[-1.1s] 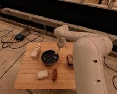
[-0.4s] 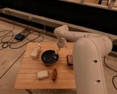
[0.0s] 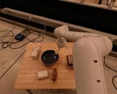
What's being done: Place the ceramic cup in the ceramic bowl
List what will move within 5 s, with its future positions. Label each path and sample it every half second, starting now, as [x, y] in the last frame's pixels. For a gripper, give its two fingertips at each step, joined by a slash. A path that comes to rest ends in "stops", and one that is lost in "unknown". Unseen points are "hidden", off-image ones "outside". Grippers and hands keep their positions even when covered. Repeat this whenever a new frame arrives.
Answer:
translucent white cup: hidden hidden [78, 63] [78, 63] [78, 63] [78, 63] [78, 63] [78, 63] [77, 63] [74, 62] [73, 56]
robot's right gripper: [57, 55]/[66, 50] [57, 55]/[66, 50] [57, 55]/[66, 50] [58, 54]/[68, 50] [60, 58]/[71, 53] [63, 62]/[75, 58] [63, 64]/[75, 61] [64, 64]/[76, 61] [64, 65]/[75, 63] [69, 63]/[71, 62] [69, 57]/[70, 57]

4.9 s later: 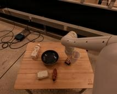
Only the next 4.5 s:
translucent white cup: [75, 57] [66, 53] [58, 51] [54, 52] [50, 54] [51, 55] stops
robot's right gripper: [70, 58]/[71, 58] [63, 53]/[63, 53] [53, 53]/[54, 53] [48, 55]/[49, 55] [47, 57]/[48, 56] [47, 62]/[50, 55] [47, 64]/[51, 53] [46, 63]/[50, 52] [46, 59]/[51, 49] [48, 57]/[55, 48]

